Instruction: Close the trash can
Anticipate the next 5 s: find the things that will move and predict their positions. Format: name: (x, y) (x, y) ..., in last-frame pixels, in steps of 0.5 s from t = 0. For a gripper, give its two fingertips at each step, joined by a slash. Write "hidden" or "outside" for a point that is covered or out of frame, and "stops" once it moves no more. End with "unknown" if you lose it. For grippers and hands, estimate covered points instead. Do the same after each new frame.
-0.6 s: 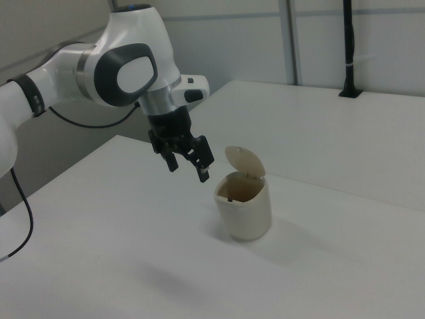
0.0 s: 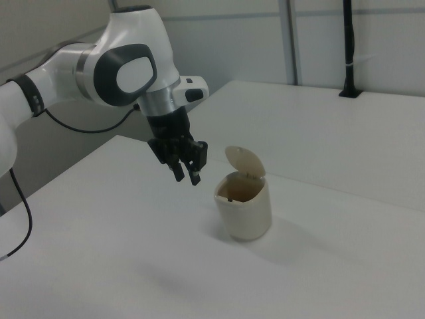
cream trash can lid: (245, 161) (245, 161) (245, 161) (245, 161) (244, 163) (243, 167) (241, 172) (240, 178) (240, 183) stops
gripper: (198, 182)/(183, 179) (193, 178)/(192, 178) (221, 142)/(221, 142) (242, 128)/(242, 128) (242, 141)/(242, 141) (241, 151)/(241, 151) (243, 165)/(243, 165) (239, 182)/(239, 182) (234, 195)/(233, 195) stops

